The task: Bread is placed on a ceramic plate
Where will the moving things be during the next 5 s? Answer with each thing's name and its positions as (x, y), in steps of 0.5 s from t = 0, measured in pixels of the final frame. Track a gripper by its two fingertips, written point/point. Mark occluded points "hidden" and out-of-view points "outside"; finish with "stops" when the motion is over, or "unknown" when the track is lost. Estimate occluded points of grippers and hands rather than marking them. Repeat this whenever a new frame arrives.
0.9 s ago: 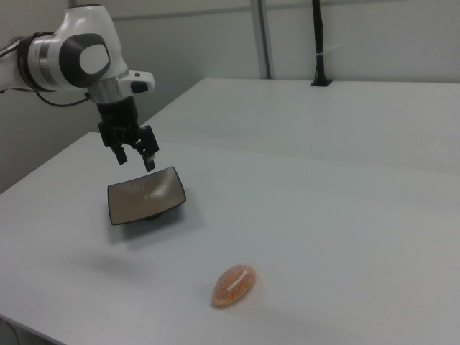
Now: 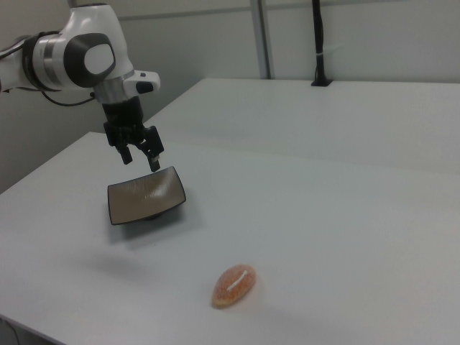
oval bread roll: (234, 286) (234, 286) (234, 286) (234, 286) (235, 286) (236, 287) (238, 287) (229, 248) (216, 194) (189, 191) (162, 189)
gripper: (156, 170)/(130, 163) (175, 169)/(148, 162) (217, 199)/(189, 191) (241, 251)/(212, 242) (250, 276)/(221, 267) (251, 289)/(226, 282) (242, 289)/(235, 288) (244, 257)/(238, 256) (219, 198)/(214, 196) (185, 188)/(180, 186) (162, 189)/(157, 186)

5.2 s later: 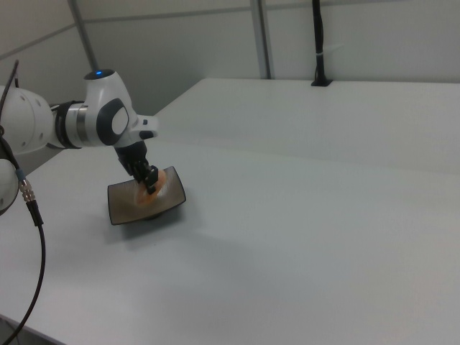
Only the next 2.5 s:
oval bread roll: (150, 188) (149, 196) (149, 201) stops
gripper: (152, 192)/(145, 188) (153, 199)/(133, 191) (150, 180)/(131, 173) (157, 176)/(132, 174) (171, 161)/(146, 153) (180, 167)/(155, 158)

